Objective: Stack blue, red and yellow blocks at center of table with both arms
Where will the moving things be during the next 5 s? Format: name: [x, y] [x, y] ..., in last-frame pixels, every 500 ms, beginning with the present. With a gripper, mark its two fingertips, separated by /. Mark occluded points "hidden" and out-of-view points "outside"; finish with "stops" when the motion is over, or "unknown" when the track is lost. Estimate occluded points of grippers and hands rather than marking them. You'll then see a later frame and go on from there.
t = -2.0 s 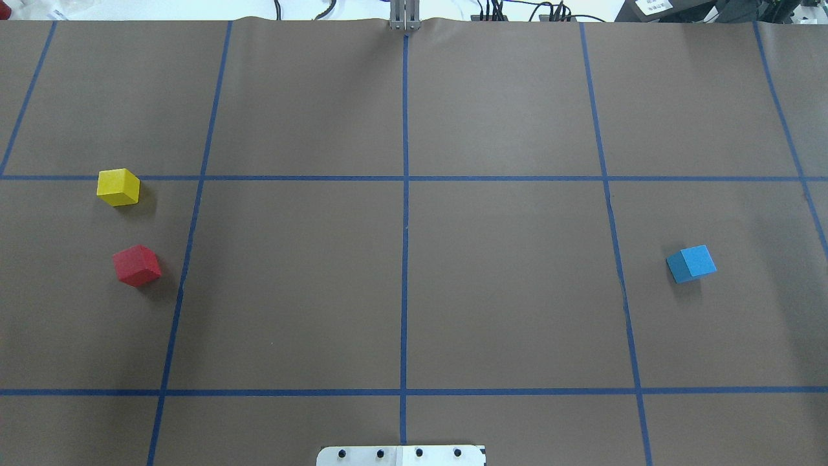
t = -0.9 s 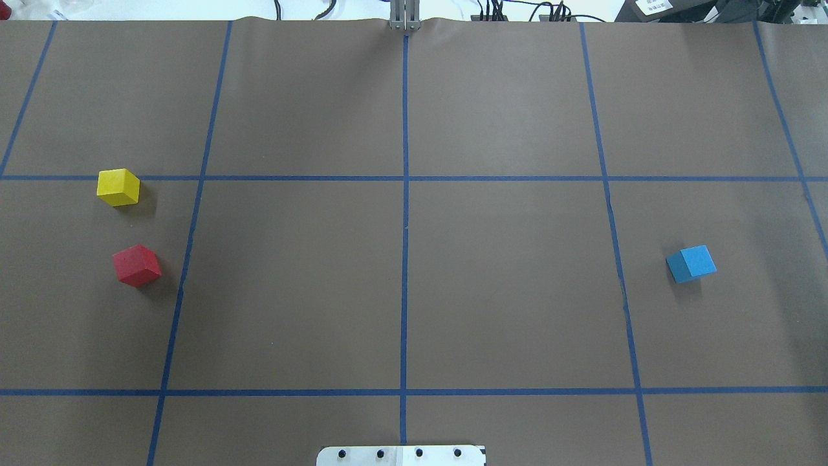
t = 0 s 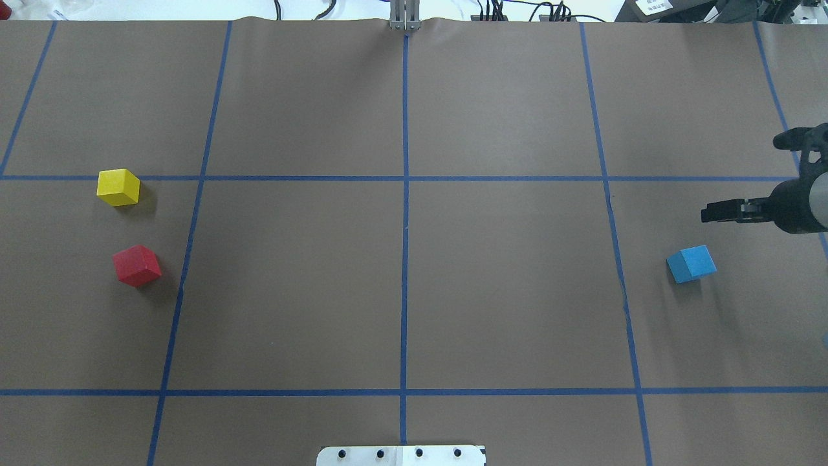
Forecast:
blue block: [691, 264] [691, 264] [691, 264] [672, 254] [640, 238] [554, 201] [430, 207] [409, 218] [407, 230] [406, 239] [406, 239]
robot's right gripper: [701, 218]/[748, 218] [677, 253]/[724, 250] [681, 269]/[726, 263] [673, 272]/[709, 267] [643, 255]/[667, 251] [540, 206]/[566, 204] [411, 205]/[438, 208] [377, 239]/[404, 241] [389, 245]/[416, 246] [387, 222]/[432, 224] [464, 104]/[515, 111]

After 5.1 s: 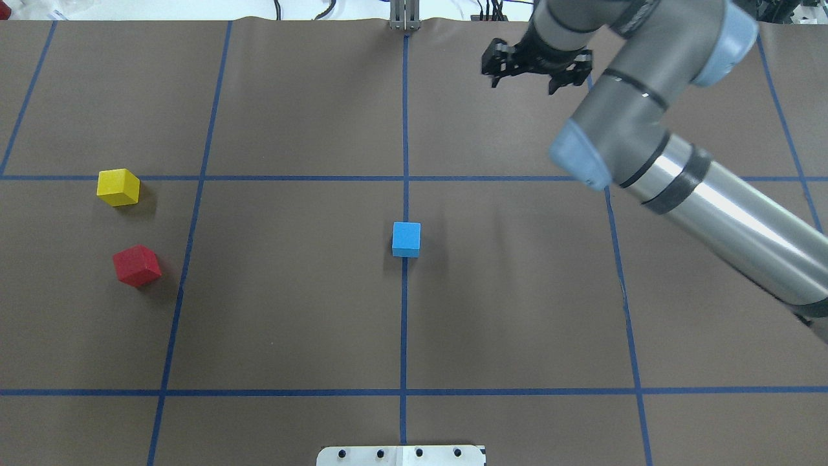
red block: [137, 265] [137, 265] [137, 265] [137, 265] [137, 265] [137, 265] [137, 265] [137, 265] [137, 264] [143, 254] [195, 225]
robot's left gripper: outside outside/[40, 156] [95, 188]/[126, 218] [111, 222]/[133, 260] [128, 248]/[146, 287] [132, 253]/[148, 293] [127, 249]/[143, 288] [120, 245]/[138, 282] [125, 244]/[143, 281] [130, 246]/[143, 271] [141, 230]/[158, 247]
robot's right gripper: [497, 85]/[549, 91] [687, 63]/[739, 56] [807, 95]/outside outside outside outside outside outside outside stops

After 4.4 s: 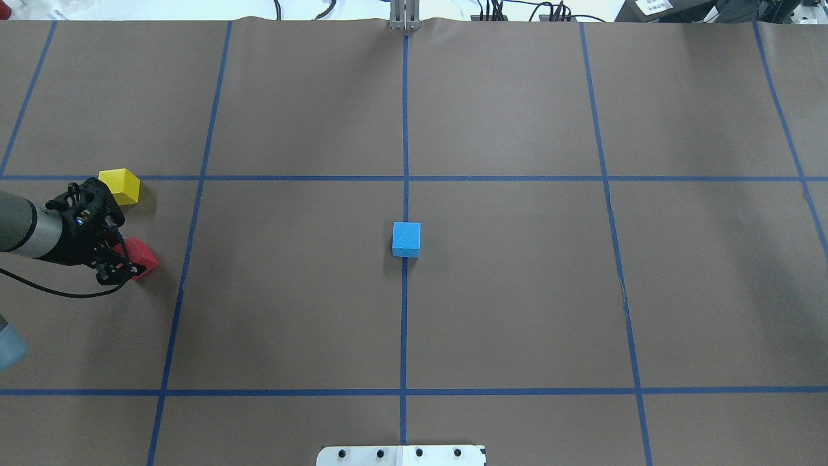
red block: [135, 259] [187, 230] [239, 201] [324, 203] [406, 223] stops
robot's left gripper: [127, 244]/[143, 274] [136, 237]/[151, 256] [203, 189]/[232, 193] [334, 202]/[366, 201] [395, 224]/[426, 224] [394, 227]/[424, 229] [393, 227]/[422, 229] [392, 227]/[422, 229] [392, 227]/[422, 229] [393, 223]/[422, 225] [382, 218]/[432, 223]

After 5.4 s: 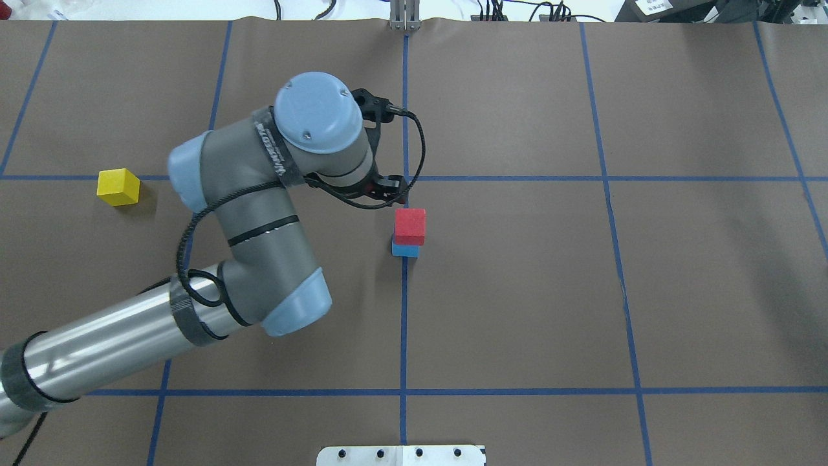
yellow block: [118, 186] [118, 186] [118, 186] [118, 186] [118, 186] [118, 186] [122, 186] [152, 158] [265, 133] [346, 155] [404, 195]
robot's left gripper: [337, 190]/[387, 200] [182, 131]/[227, 152] [94, 142]/[144, 148] [78, 158]/[128, 158] [83, 162]/[129, 162] [95, 179]/[141, 179] [108, 185]/[141, 186] [135, 161]/[163, 162] [243, 119]/[275, 120] [386, 156]/[419, 156] [400, 196]/[431, 198]

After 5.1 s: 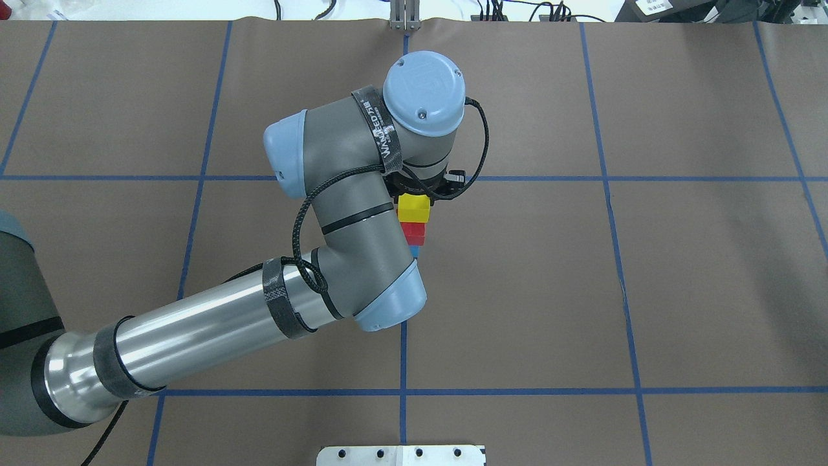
yellow block: [414, 202] [415, 205] [413, 208] [412, 215] [412, 221] [412, 227] [413, 228] [412, 221] stops
robot's left gripper: [399, 198]/[429, 200] [400, 201]/[430, 202] [398, 204]/[428, 204] [395, 205]/[425, 206] [388, 209]/[419, 210] [398, 224]/[428, 226] [399, 225]/[429, 227] [398, 217]/[429, 219] [395, 210]/[426, 211] [388, 208]/[432, 210] [374, 188]/[429, 194]

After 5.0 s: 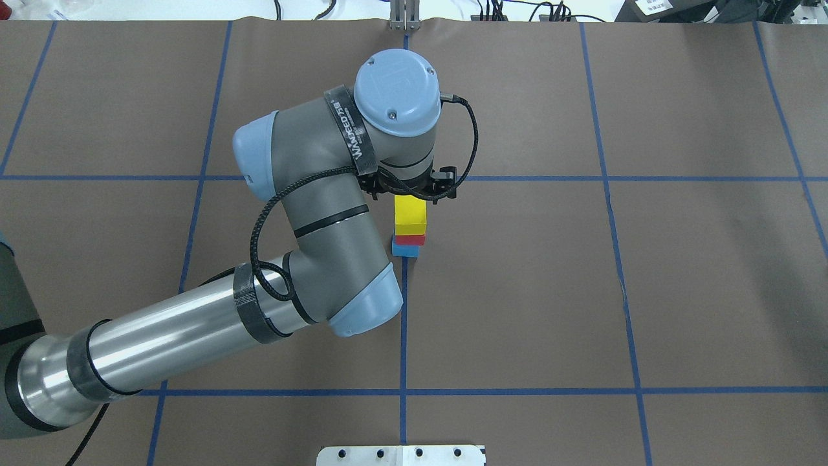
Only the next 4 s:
robot's left gripper: [377, 193]/[431, 198] [244, 113]/[301, 128] outside/[7, 73] outside outside outside outside outside outside

